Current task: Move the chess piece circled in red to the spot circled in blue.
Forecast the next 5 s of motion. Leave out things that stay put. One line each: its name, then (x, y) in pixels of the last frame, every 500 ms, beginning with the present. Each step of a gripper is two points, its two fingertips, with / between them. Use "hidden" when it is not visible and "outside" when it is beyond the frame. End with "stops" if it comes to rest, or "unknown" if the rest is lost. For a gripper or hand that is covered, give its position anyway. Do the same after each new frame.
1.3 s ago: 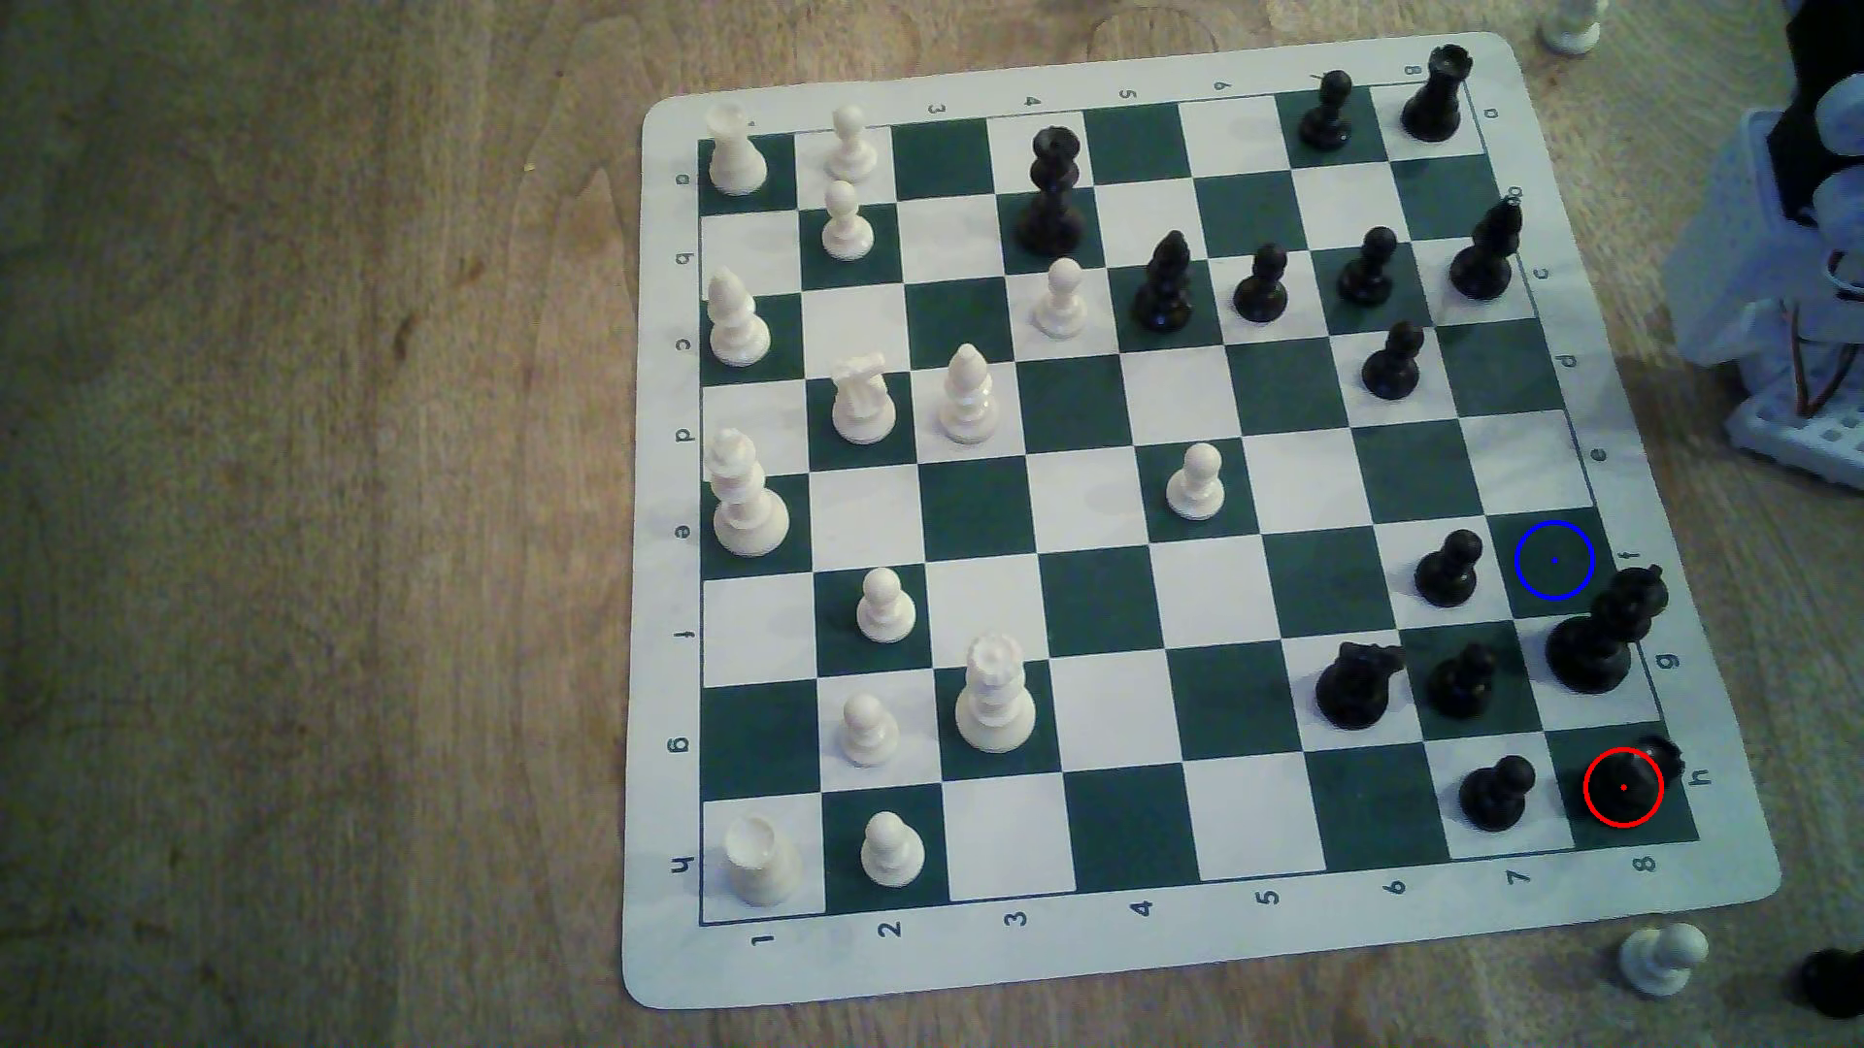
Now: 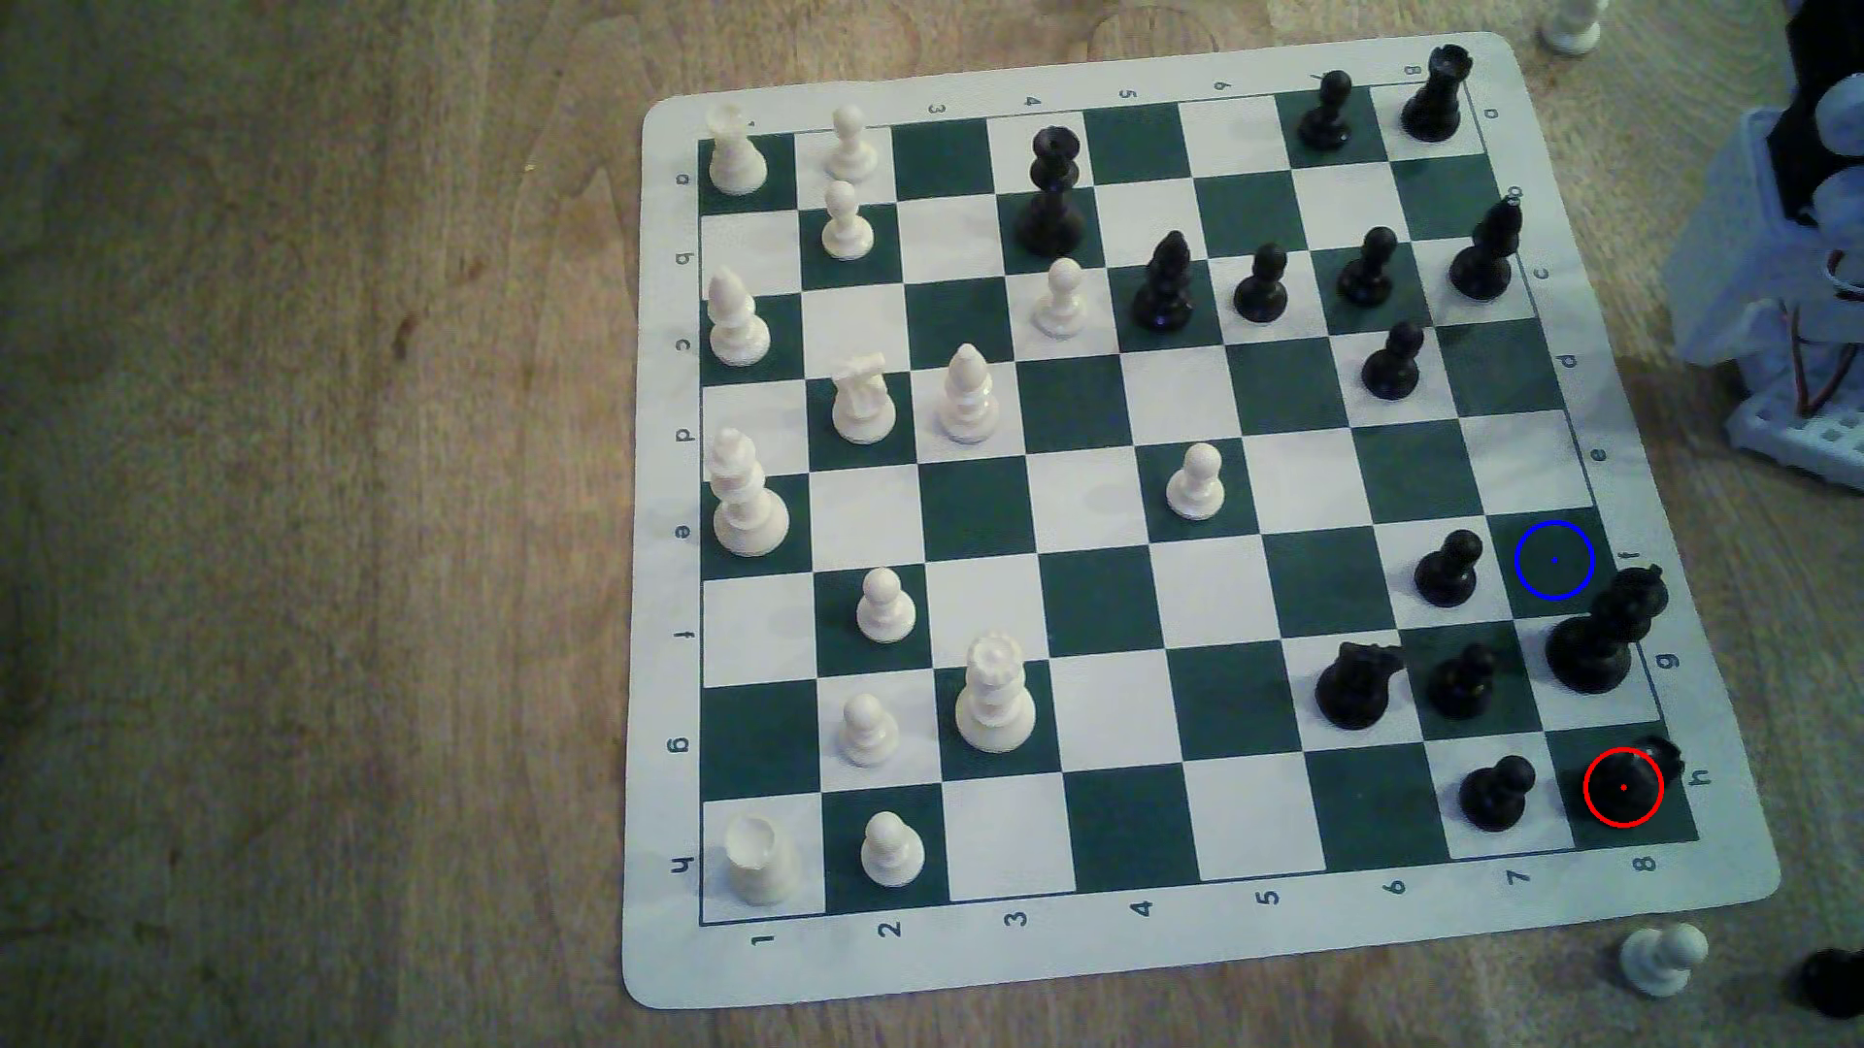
black rook: (1634, 780) (1634, 780) (1634, 780) (1634, 780) (1634, 780) (1634, 780) (1634, 780) (1634, 780) (1634, 780) (1628, 772) (1626, 740)
gripper: outside outside outside (1377, 233)/(1377, 232) (1552, 424)/(1537, 411) (1769, 630)/(1749, 620) (1750, 700)/(1700, 673) (1705, 756)/(1649, 725) (1661, 770)/(1609, 738) (1655, 781)/(1616, 758) (1667, 776)/(1647, 764)

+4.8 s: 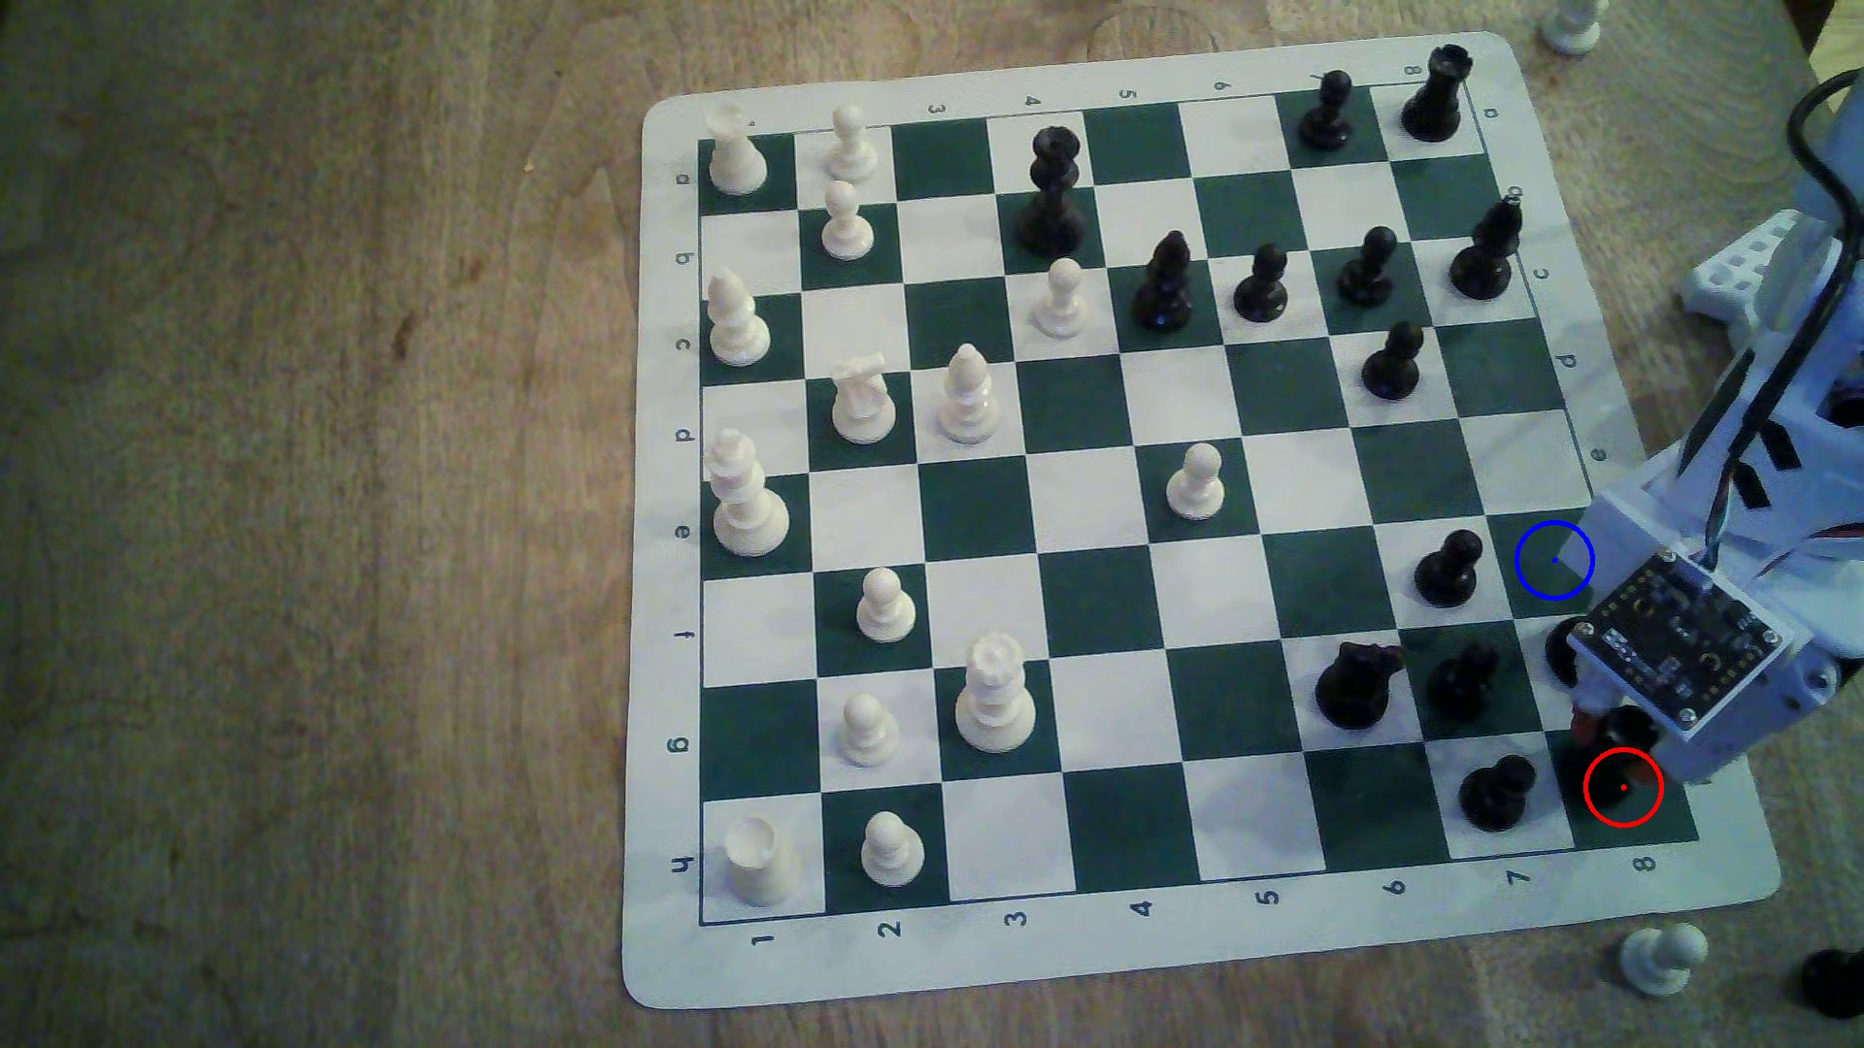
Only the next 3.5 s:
black rook: (1619, 760) (1636, 711) (1530, 485) (1570, 444) (1596, 513) (1584, 544) (1565, 544) (1563, 549)
gripper: (1656, 779)/(1636, 767) (1682, 731)/(1661, 718) (1522, 507)/(1506, 491) (1614, 477)/(1598, 463) (1629, 538)/(1613, 524) (1616, 578)/(1600, 565) (1598, 573)/(1583, 560) (1577, 569)/(1539, 533)

